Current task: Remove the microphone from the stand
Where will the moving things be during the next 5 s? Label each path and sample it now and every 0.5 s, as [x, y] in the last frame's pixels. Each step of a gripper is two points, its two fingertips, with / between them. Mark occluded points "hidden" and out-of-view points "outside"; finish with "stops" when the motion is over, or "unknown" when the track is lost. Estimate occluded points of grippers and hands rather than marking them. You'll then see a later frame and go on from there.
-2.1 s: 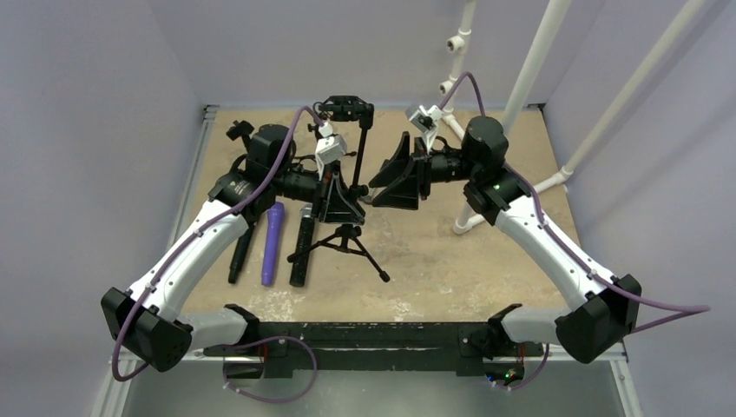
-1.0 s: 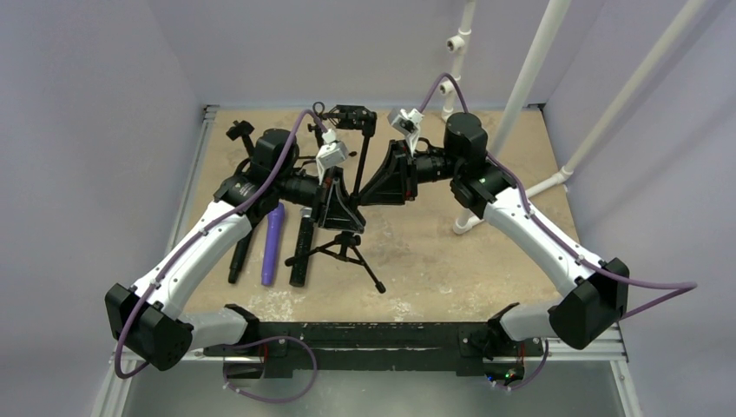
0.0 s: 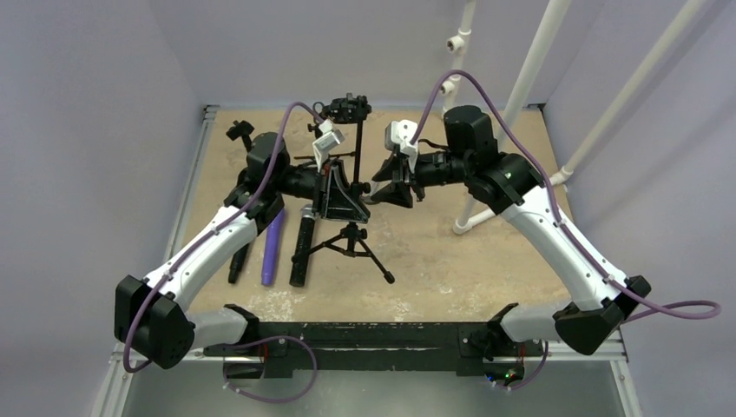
black tripod stand with shock mount: [348, 191] [346, 198] [345, 202] [345, 199] [347, 195] [347, 199] [346, 202] [350, 190] [355, 178] [354, 176] [349, 200]
robot's left gripper: [370, 214]/[368, 217] [364, 221]/[363, 225] [361, 225]/[360, 229] [362, 223]/[361, 227] [365, 218]/[365, 222] [365, 221]/[363, 225] [365, 225]/[364, 229] [370, 214]/[369, 217] [373, 198]/[372, 199] [373, 198]/[371, 200] [369, 223]/[368, 227]
robot's right gripper: [372, 197]/[372, 180] [376, 206]/[376, 182] [361, 207]/[358, 192] [360, 205]/[359, 202] [364, 201]/[363, 194] [365, 212]/[363, 193] [362, 203]/[361, 196] [365, 188]/[365, 183] [366, 174]/[367, 169] [371, 194]/[374, 169] [374, 203]/[375, 179]

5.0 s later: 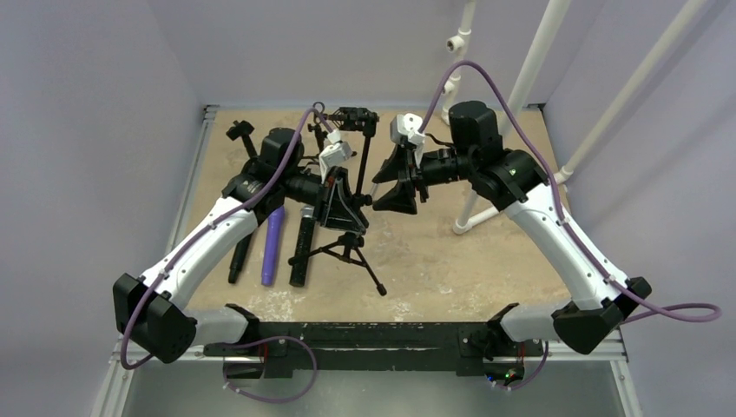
black tripod stand with shock mount: [348, 202] [347, 203] [350, 198] [361, 184] [360, 184] [354, 191] [350, 195] [349, 198] [346, 203] stops
robot's left gripper: [368, 224]/[367, 228] [366, 229]/[364, 233] [368, 225]/[366, 229] [381, 202]/[380, 203] [379, 206]/[378, 208] [367, 215]/[367, 218] [360, 220]/[361, 225] [360, 221]/[362, 225] [357, 219]/[359, 223] [359, 205]/[362, 210] [360, 205]/[363, 209]
robot's right gripper: [373, 205]/[373, 181] [365, 208]/[364, 195] [364, 207]/[363, 199] [373, 182]/[375, 173] [377, 195]/[385, 174] [392, 151]/[404, 130] [376, 138]/[389, 124] [374, 138]/[379, 133] [371, 152]/[378, 146] [365, 171]/[371, 165] [366, 171]/[372, 166]

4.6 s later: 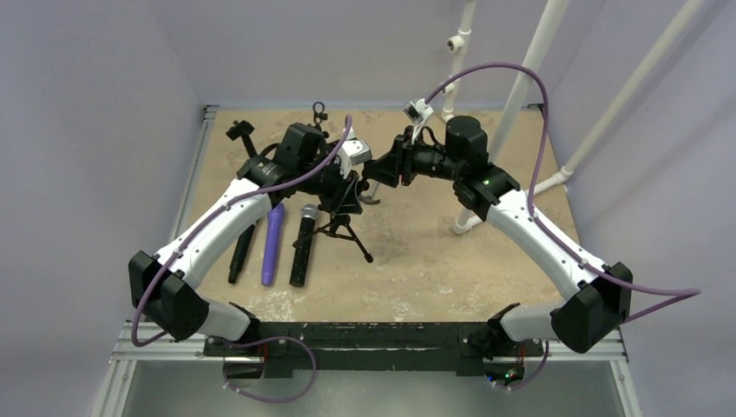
black tripod stand with shock mount: [344, 206] [345, 205] [352, 195] [362, 174] [379, 147] [391, 134] [390, 137] [395, 134] [396, 139] [399, 143] [403, 146]
robot's left gripper: [360, 205]/[362, 210] [360, 205]/[363, 209] [358, 197]/[361, 202] [362, 174]/[364, 178] [385, 142]/[388, 147] [398, 128]/[401, 131] [394, 131]/[398, 133] [405, 126]/[410, 128] [403, 131]/[408, 133] [395, 134]/[411, 140] [385, 146]/[412, 155]
robot's right gripper: [365, 171]/[371, 165] [366, 171]/[372, 165] [372, 176]/[386, 160] [390, 179]/[407, 156] [407, 199]/[421, 170] [409, 215]/[419, 187] [408, 217]/[417, 189] [408, 219]/[416, 192] [407, 220]/[416, 193] [407, 220]/[416, 193] [410, 213]/[423, 187]

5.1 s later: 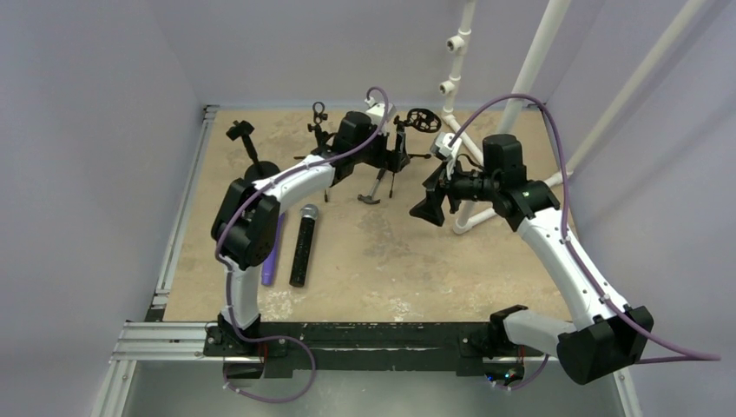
robot's left gripper: [381, 151]/[408, 161] [354, 157]/[381, 178] [304, 156]/[335, 181] [247, 165]/[288, 181] [220, 177]/[263, 186] [206, 181]/[251, 184] [201, 185]/[247, 188] [204, 181]/[249, 186] [212, 185]/[256, 191] [219, 185]/[261, 192] [219, 186]/[261, 192]
robot's right gripper: [410, 211]/[423, 185] [412, 209]/[429, 180] [416, 207]/[433, 177] [419, 208]/[437, 176] [421, 211]/[442, 182] [446, 198]/[478, 173] [491, 182]/[537, 167] [493, 189]/[537, 180] [490, 199]/[533, 193] stops

